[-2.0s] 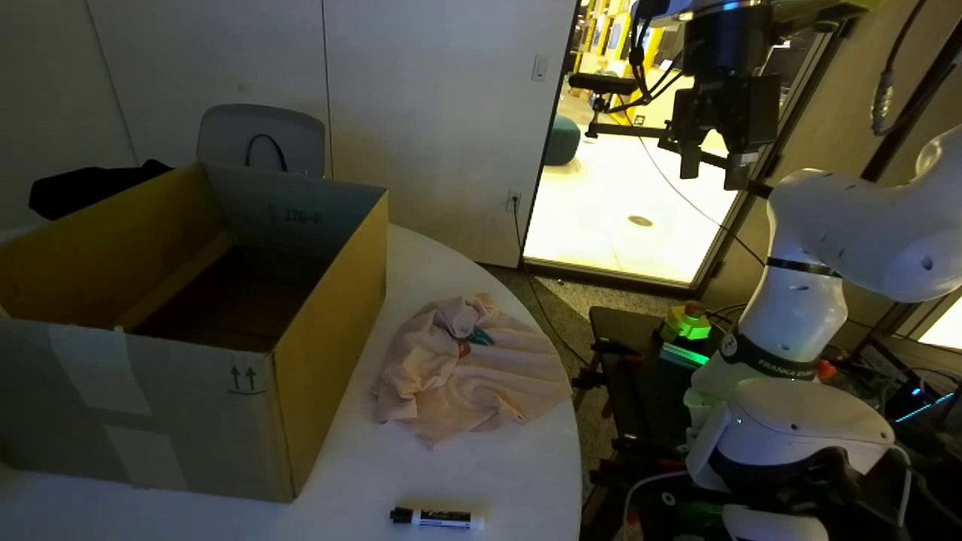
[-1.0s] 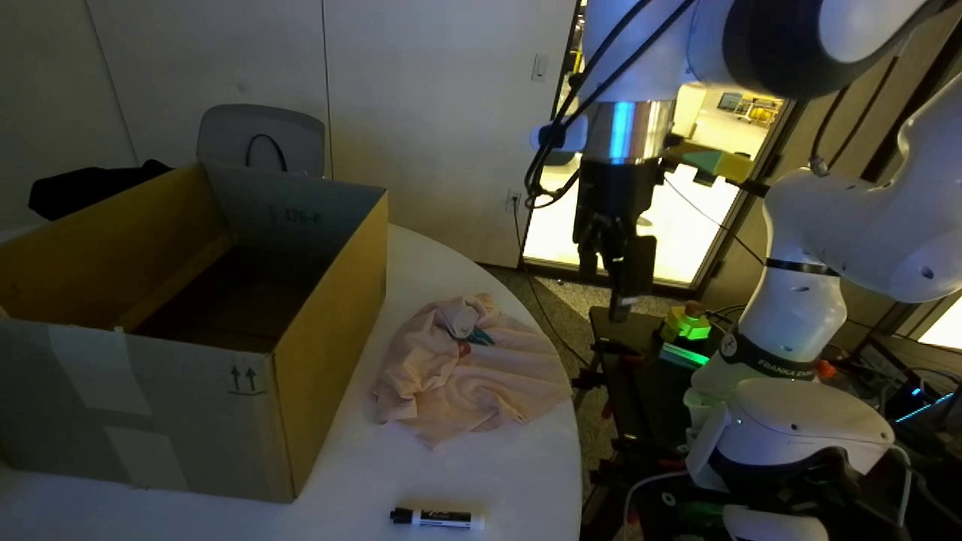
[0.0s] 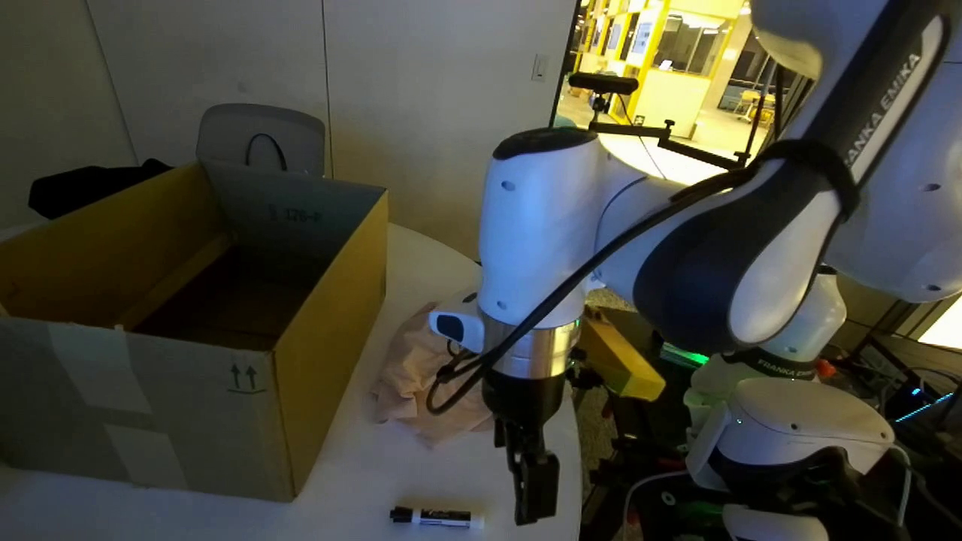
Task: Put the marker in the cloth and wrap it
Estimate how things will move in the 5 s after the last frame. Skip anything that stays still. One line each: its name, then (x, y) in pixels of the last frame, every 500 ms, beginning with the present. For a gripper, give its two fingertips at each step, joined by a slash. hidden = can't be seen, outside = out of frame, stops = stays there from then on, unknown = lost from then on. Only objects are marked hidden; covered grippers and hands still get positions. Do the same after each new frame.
black and white marker: (436, 518) (436, 518) (436, 518) (436, 518) (436, 517) (441, 503) (443, 459) (452, 416) (463, 388) (473, 362) hidden
gripper: (503, 443)/(525, 512) (466, 478)/outside (454, 488)/outside (442, 488)/outside (438, 508)/outside (443, 509)/(445, 524) (445, 458)/(446, 471) (452, 375)/(450, 384) (466, 351)/(462, 358) (478, 357)/(472, 368) (477, 342)/(461, 372)

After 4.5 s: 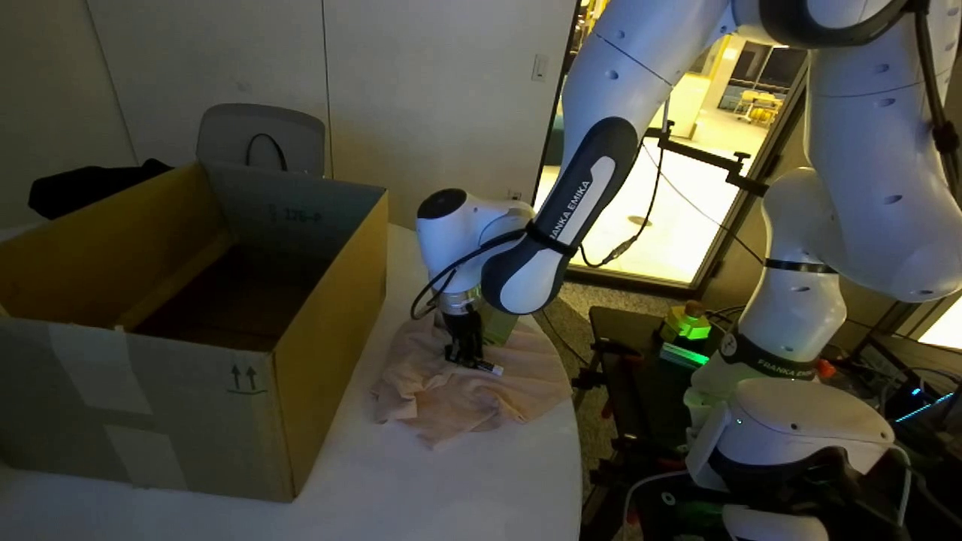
pink cloth: (466, 370) (466, 370) (466, 370) (466, 370) (466, 370) (466, 371) (468, 369) (470, 365) (474, 356) stops
gripper: (477, 357)/(472, 367) (478, 343)/(462, 372) (467, 360)/(449, 401) (463, 401)/(450, 446) (462, 406)/(452, 450) (456, 420)/(450, 450) (456, 428)/(454, 434) (468, 385)/(466, 390) (480, 336)/(477, 339) (492, 331)/(485, 339) (496, 313)/(476, 334)

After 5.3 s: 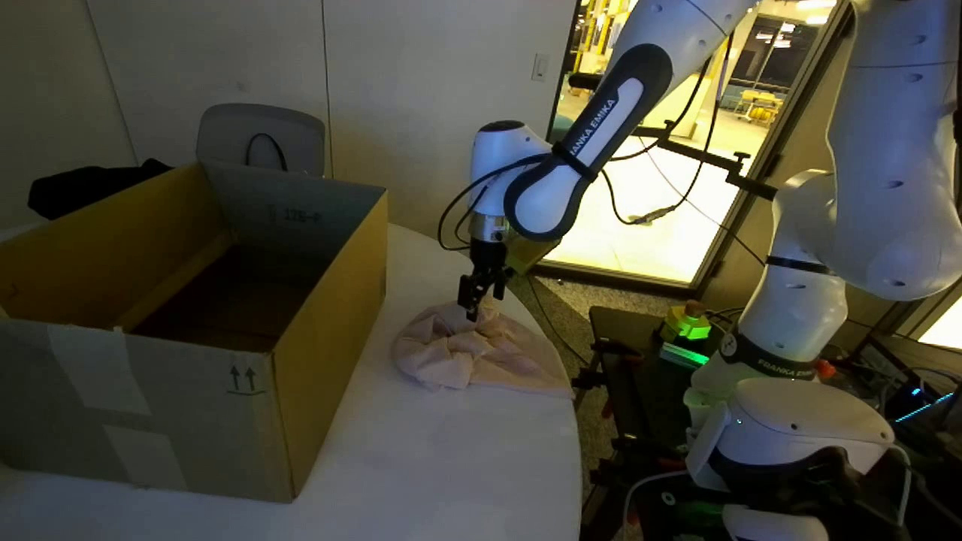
pink cloth: (476, 349) (476, 349) (476, 349) (476, 349) (476, 349) (476, 349) (476, 349) (476, 348) (476, 349) (472, 354) (471, 367)
gripper: (497, 298)/(473, 319) (500, 286)/(480, 303) (506, 283)/(497, 301) (504, 286)/(502, 306) (496, 298)/(496, 318) (496, 306)/(496, 327) (494, 312)/(495, 325) (496, 320)/(496, 321) (493, 310)/(494, 312) (485, 310)/(486, 312) (487, 374)/(488, 376)

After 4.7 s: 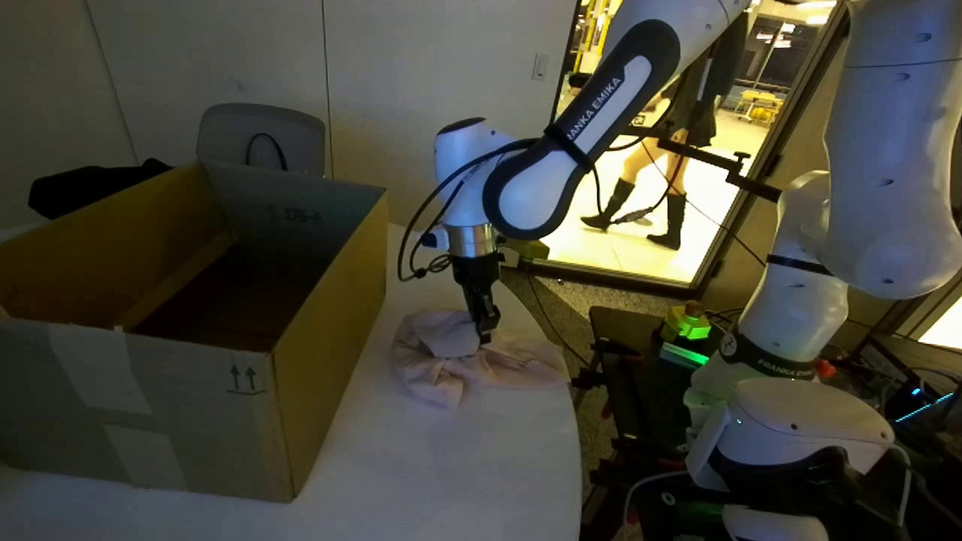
pink cloth: (471, 356) (471, 376) (471, 376) (471, 376) (471, 376) (471, 376) (471, 376) (471, 378) (477, 372) (481, 350) (476, 264)
gripper: (483, 337)/(484, 339) (492, 396)/(494, 401) (493, 396)/(508, 424) (516, 388)/(540, 430) (512, 373)/(530, 414) (489, 358)/(498, 396) (474, 359)/(479, 395) (468, 380)/(472, 416) (473, 388)/(476, 409) (492, 356)/(492, 357) (484, 274)/(484, 274)

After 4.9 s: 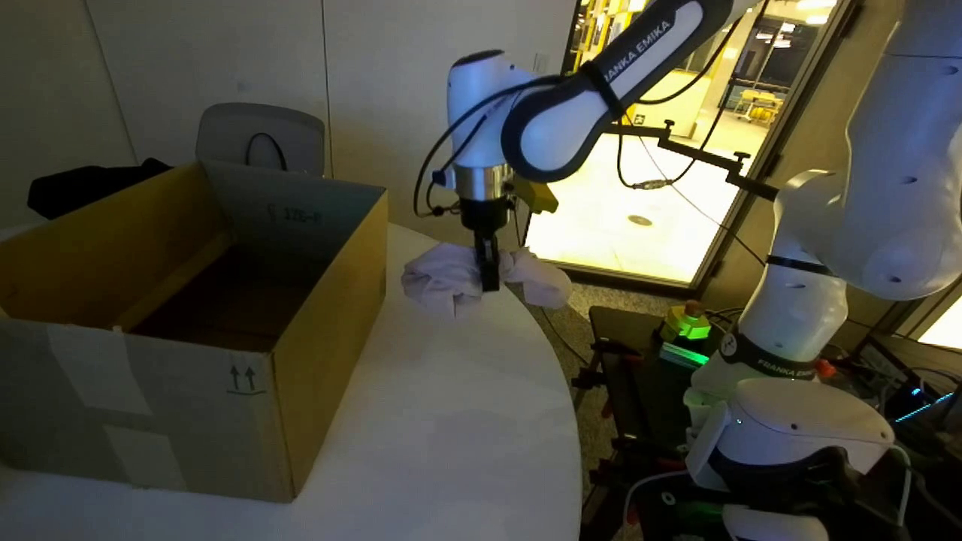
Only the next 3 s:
pink cloth: (481, 278) (442, 174) (353, 170) (278, 200) (215, 246) (281, 304) hidden
gripper: (488, 287)/(488, 287) (448, 188)/(448, 188) (362, 177)/(362, 177) (253, 216)/(253, 216) (221, 254)/(207, 262) (281, 211)/(250, 233) (331, 146)/(310, 162)

